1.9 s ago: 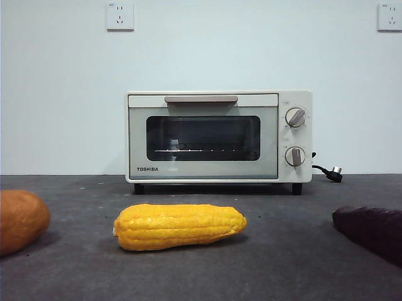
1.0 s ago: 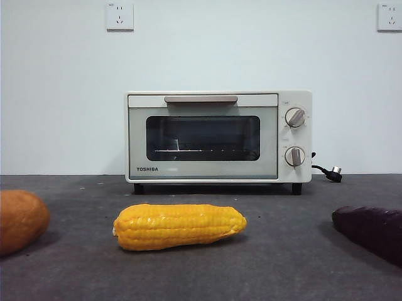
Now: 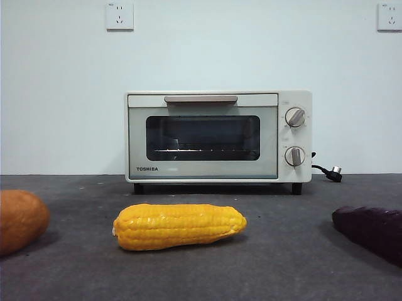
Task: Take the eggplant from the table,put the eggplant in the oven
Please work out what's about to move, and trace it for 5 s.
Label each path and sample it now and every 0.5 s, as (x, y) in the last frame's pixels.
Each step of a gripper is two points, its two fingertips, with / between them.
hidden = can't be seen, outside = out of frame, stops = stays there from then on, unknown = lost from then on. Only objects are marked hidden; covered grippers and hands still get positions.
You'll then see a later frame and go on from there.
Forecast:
oven door with glass window: (203, 136) (203, 136) (203, 136) (203, 136) (203, 136) (203, 136) (203, 136) (203, 136) (202, 136) (202, 140) (201, 163)
left gripper: outside outside outside (171, 35)/(174, 33) (180, 58)/(183, 55) (189, 79)/(191, 76) (191, 88)/(194, 86) (193, 95)/(196, 93) (202, 96)/(205, 93) (234, 111)/(237, 108) (271, 128)/(274, 125)

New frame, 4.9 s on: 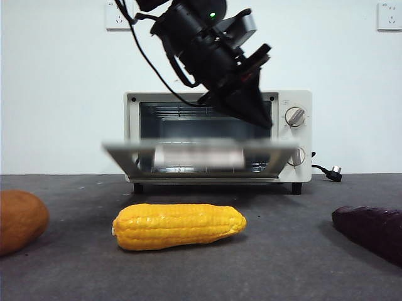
oven door with glass window: (201, 160) (202, 184) stops
left gripper: (269, 129)/(273, 125) (280, 124)/(283, 120) outside outside outside outside outside outside outside outside outside
right gripper: outside outside outside outside outside outside outside (382, 36)/(401, 31) (384, 143)/(401, 138) (374, 226)/(401, 221) (391, 241)/(401, 233)

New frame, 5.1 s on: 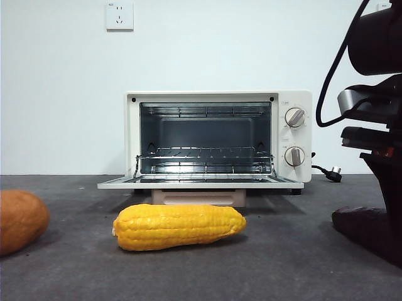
purple eggplant: (378, 233) (374, 157) (308, 72) (234, 102) (228, 122) (236, 130) (235, 140) (234, 142) stops
right gripper: (396, 246)/(401, 237) (393, 168)/(400, 161) (301, 69)/(345, 79) (221, 96)/(249, 112) (215, 116)/(233, 132) (221, 126)/(237, 140) (218, 127)/(237, 144) (217, 108)/(242, 131) (250, 34)/(274, 57) outside outside

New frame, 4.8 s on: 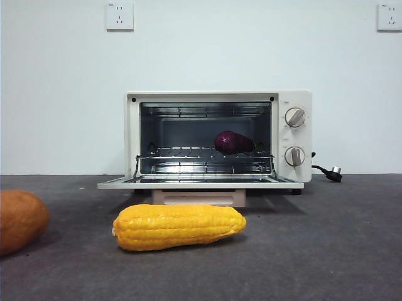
oven door with glass window: (202, 184) (202, 184) (202, 184) (202, 184) (202, 184) (202, 184) (202, 184) (202, 184) (202, 182) (202, 162) (202, 146)
left gripper: outside outside outside (70, 4)/(73, 1) (69, 92)/(73, 89) (79, 164)/(83, 160) (92, 195)/(95, 191) (101, 199)/(105, 194) (107, 196)/(111, 191) (120, 175)/(123, 171) (129, 152)/(132, 148)

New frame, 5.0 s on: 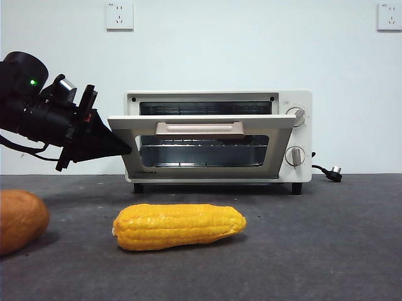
oven door with glass window: (202, 146) (203, 141) (203, 136) stops
left gripper: (129, 153)/(132, 149) (129, 125)/(131, 122) (127, 95)/(130, 93) (113, 56)/(116, 53) outside outside outside outside outside outside outside

